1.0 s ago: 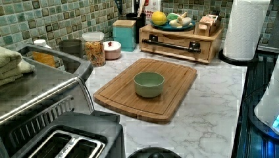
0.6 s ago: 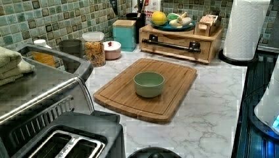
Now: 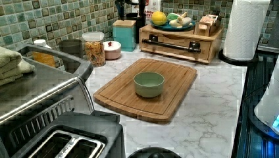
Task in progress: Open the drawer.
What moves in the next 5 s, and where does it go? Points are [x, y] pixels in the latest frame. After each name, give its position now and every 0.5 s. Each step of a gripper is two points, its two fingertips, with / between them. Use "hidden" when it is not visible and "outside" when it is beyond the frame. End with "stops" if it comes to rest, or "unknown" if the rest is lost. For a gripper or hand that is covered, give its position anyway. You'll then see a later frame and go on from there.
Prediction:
black robot gripper: [123, 21]/[141, 20] [140, 28]/[151, 24] [150, 29]/[161, 25] [158, 31]/[169, 26] [162, 36]/[170, 30] [158, 42]/[168, 35] [159, 51]/[168, 43] [160, 56]/[169, 47] [160, 58]/[169, 50] [161, 60]/[170, 52] [155, 64]/[165, 56]

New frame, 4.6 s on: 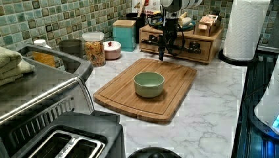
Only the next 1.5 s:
wooden drawer with black handle: [179, 41] [175, 46] [170, 50] [165, 54]
black robot gripper: [161, 61]/[170, 52] [154, 65]/[164, 57] [146, 69]/[158, 61] [139, 73]/[152, 65]

